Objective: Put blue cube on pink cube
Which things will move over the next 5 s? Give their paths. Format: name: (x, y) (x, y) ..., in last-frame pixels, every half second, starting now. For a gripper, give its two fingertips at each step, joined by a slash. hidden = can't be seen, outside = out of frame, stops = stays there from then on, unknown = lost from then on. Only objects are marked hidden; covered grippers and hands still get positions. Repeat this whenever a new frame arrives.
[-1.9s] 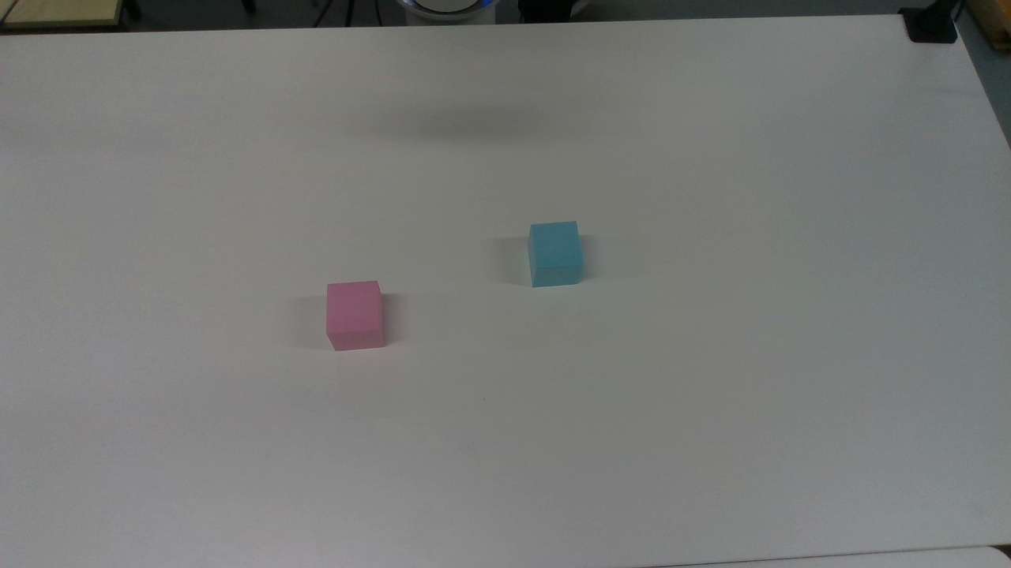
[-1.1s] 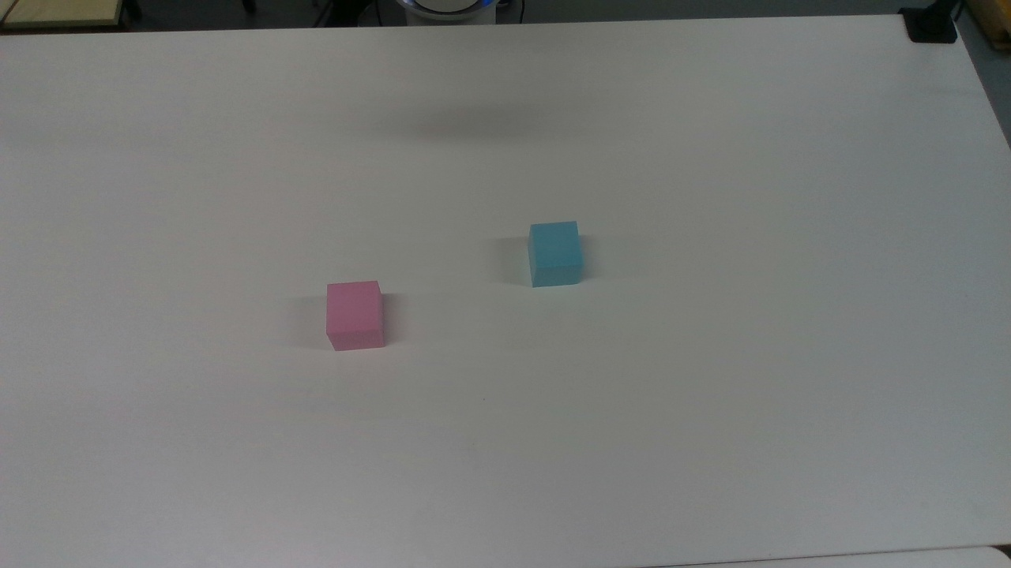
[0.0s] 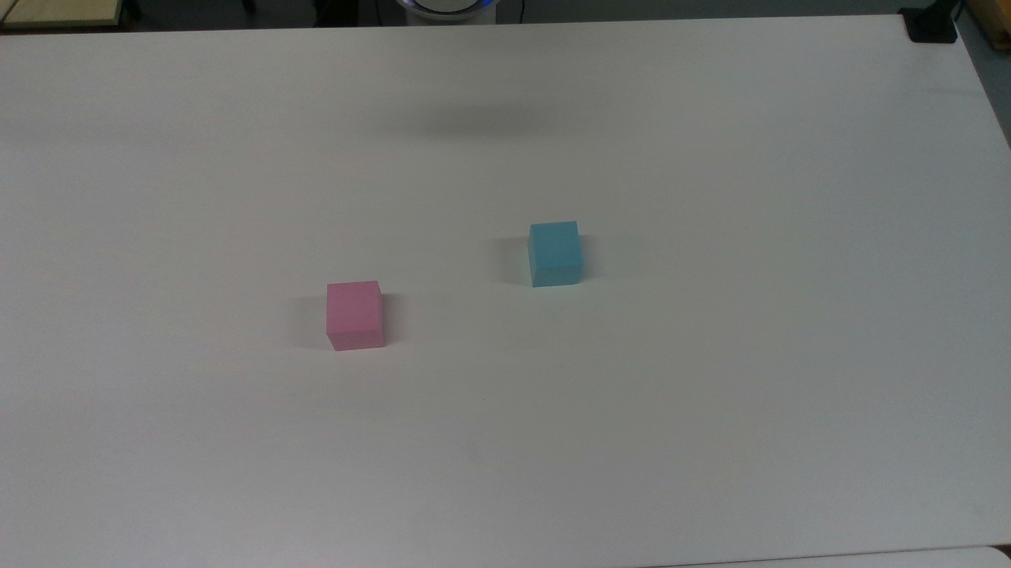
gripper: outside outside outside outside outside (312, 42)/(400, 31) (388, 114)/(470, 104) (467, 161)/(543, 156) (489, 195)/(561, 196) (502, 222)/(572, 230) (513, 233)/(580, 241)

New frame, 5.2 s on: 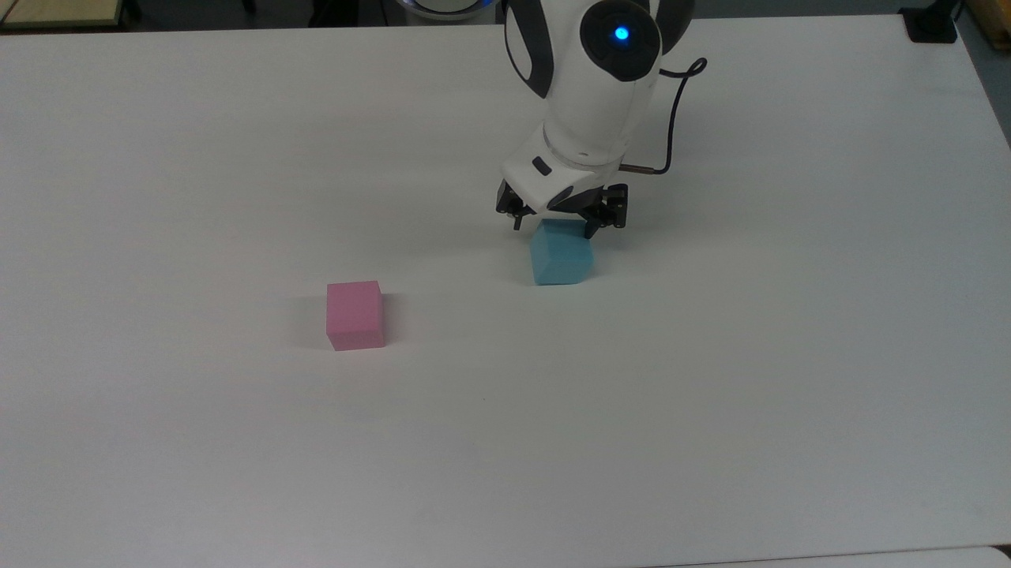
blue cube: (561, 252) (552, 252) (551, 252) (551, 253) (546, 247) (514, 209) (463, 164) (420, 167) (382, 197) (356, 232) (347, 255)
gripper: (519, 233)/(586, 239) (525, 238)/(595, 245) (525, 245)/(593, 251) (519, 251)/(582, 257) (530, 251)/(573, 255) (491, 199)/(536, 205) (437, 160)/(486, 162) (390, 160)/(441, 162) (355, 197)/(406, 200) (331, 232)/(380, 236) (321, 251)/(368, 255)

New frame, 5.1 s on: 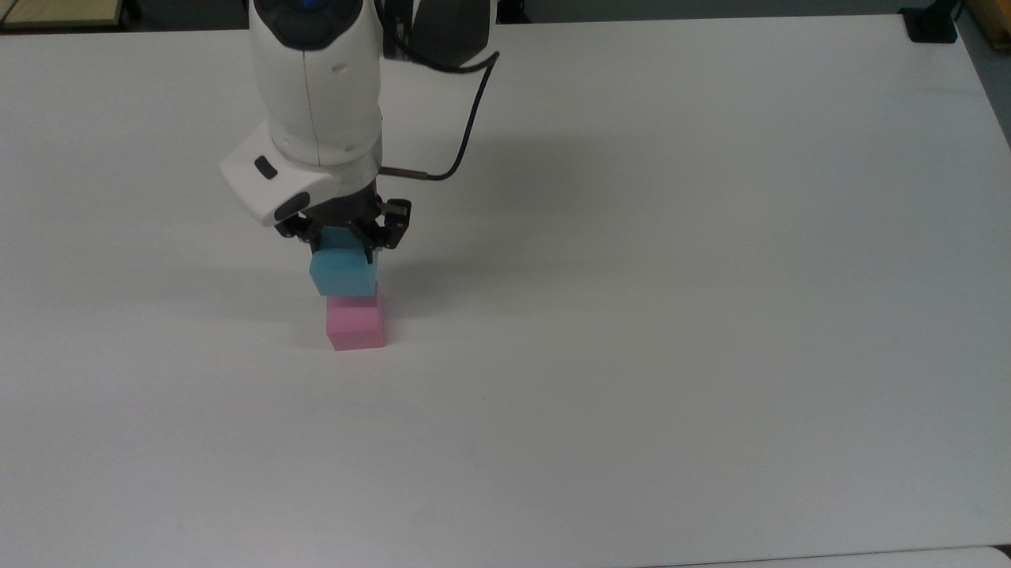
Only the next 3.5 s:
blue cube: (344, 260) (341, 281) (343, 289) stops
gripper: (319, 264)/(366, 268) (314, 288)/(360, 292) (318, 295)/(364, 298) (293, 290)/(373, 297) (280, 258)/(364, 270) (261, 61)/(356, 82) outside/(404, 11) (317, 18)/(409, 30)

